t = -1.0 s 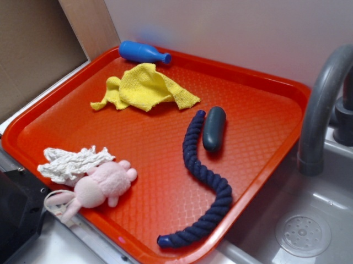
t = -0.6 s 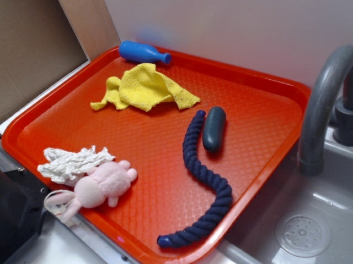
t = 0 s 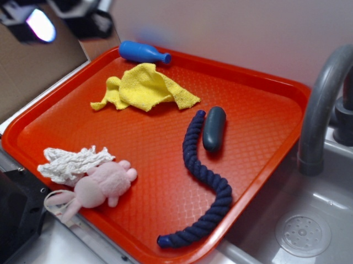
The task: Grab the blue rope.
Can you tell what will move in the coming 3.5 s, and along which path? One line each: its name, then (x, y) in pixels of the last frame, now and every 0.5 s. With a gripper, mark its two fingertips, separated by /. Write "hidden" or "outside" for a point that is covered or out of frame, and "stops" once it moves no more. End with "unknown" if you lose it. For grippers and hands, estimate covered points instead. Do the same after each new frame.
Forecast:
dark blue rope: (207, 178) (207, 178) (207, 178) (205, 179) (202, 180) (199, 179) (180, 162) (147, 81)
dark green toy cucumber: (214, 129) (214, 129) (214, 129) (217, 128) (221, 127) stops
robot's right gripper: (51, 35)/(96, 31) (134, 94)/(183, 95) (159, 131)/(202, 139) (173, 149)/(214, 155) (178, 151)/(214, 156) (183, 148)/(203, 152) (161, 117)/(179, 120) (123, 25)/(142, 25)

